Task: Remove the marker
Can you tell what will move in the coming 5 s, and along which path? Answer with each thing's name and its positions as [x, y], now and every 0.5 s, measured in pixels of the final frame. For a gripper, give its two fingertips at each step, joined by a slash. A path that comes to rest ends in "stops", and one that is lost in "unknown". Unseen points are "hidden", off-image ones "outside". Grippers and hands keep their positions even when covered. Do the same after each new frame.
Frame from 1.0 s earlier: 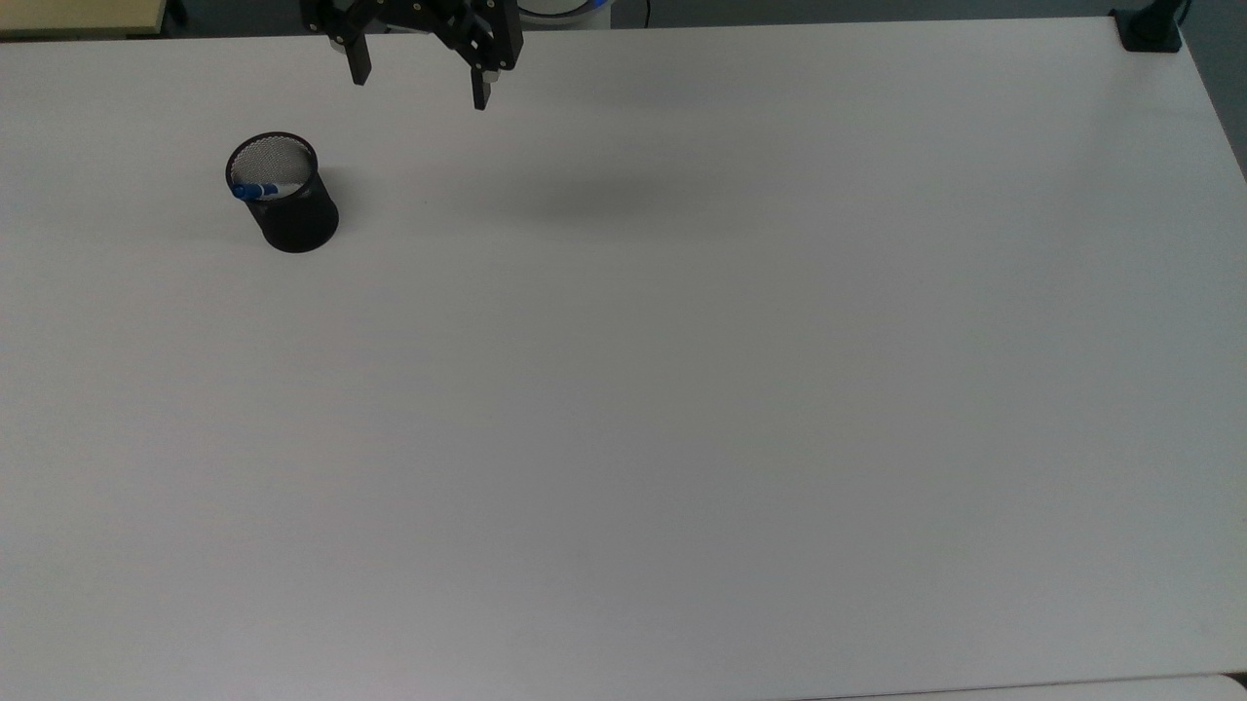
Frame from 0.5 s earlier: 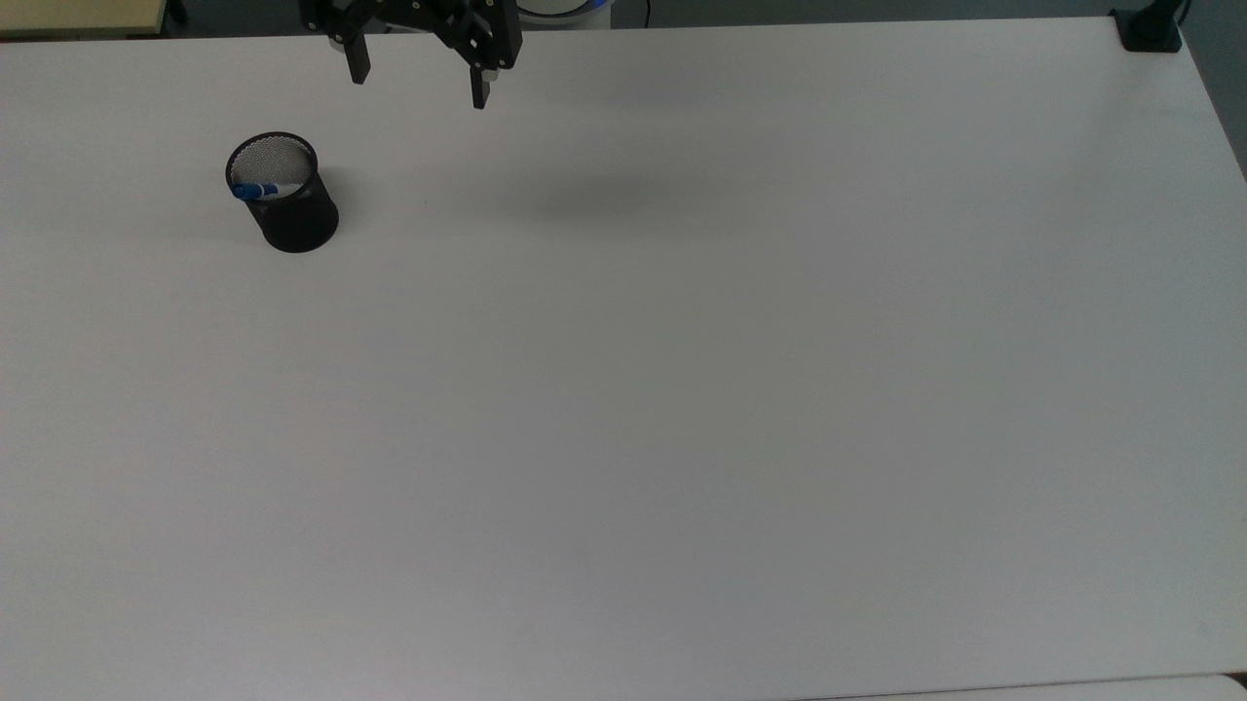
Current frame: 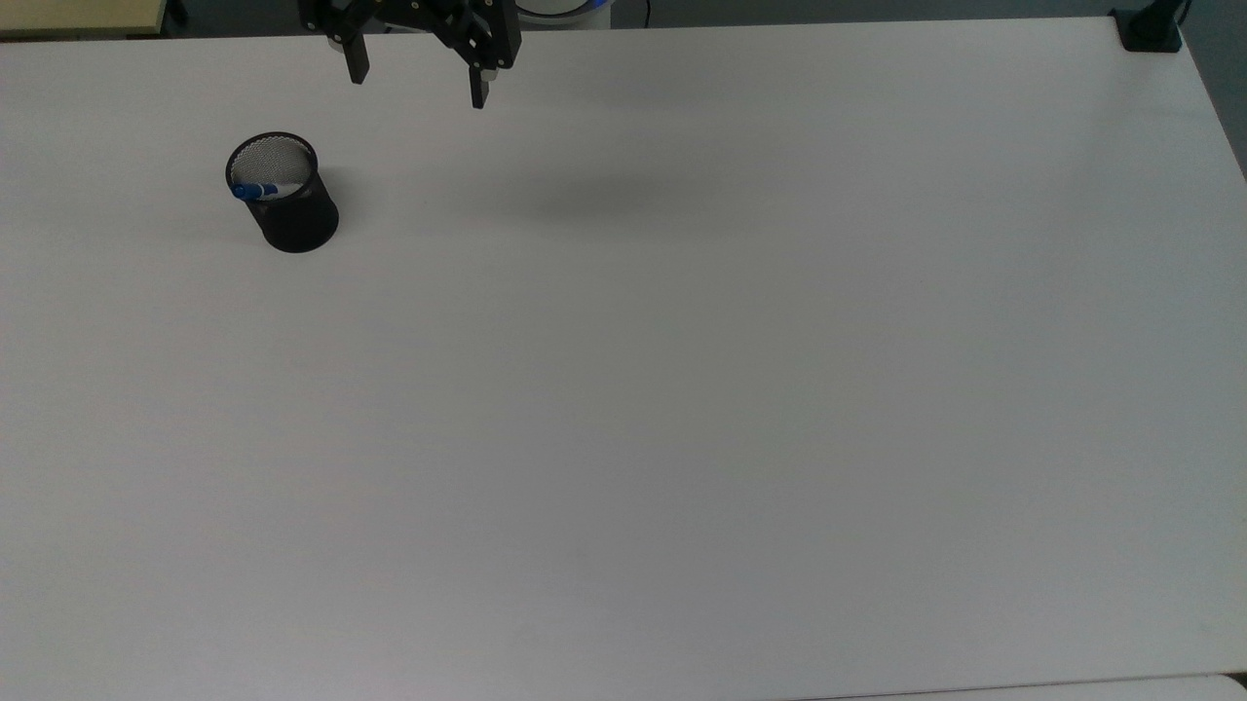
blue and white marker: [275, 191] [275, 191] [275, 191] [275, 191] [275, 191] [275, 191] [267, 191] [250, 175] [203, 110] [359, 105] [450, 188]
gripper: [365, 81]/[476, 104] [315, 85]/[427, 89] [245, 74]/[352, 83] [199, 121]/[296, 135] [219, 168]/[276, 178] [225, 195]/[273, 204] [235, 198]/[253, 202] [203, 175]/[222, 179] [150, 92]/[171, 97] [318, 96]/[339, 98] [455, 236]/[473, 236]

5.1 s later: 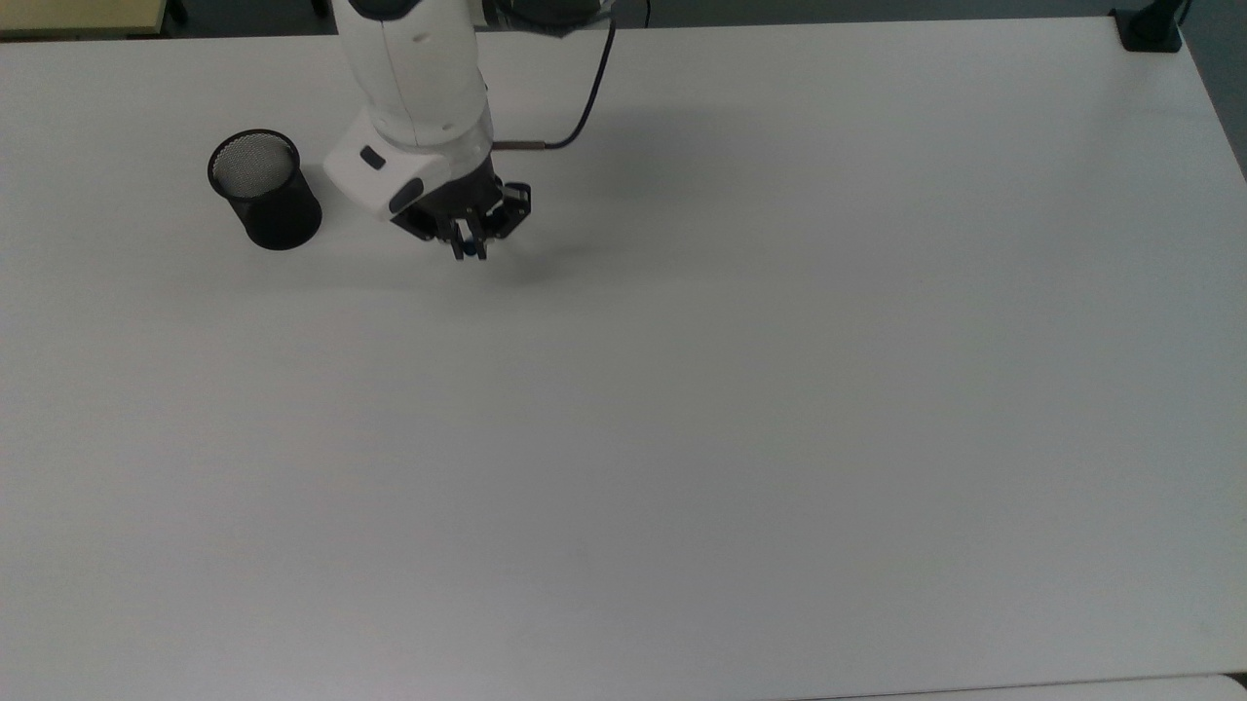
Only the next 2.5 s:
blue and white marker: [471, 210] [482, 253] [486, 265] stops
gripper: [463, 258]/[481, 257] [476, 314]/[492, 314] [465, 324]/[514, 324] [427, 282]/[516, 291] [382, 126]/[484, 143] [377, 48]/[482, 67]

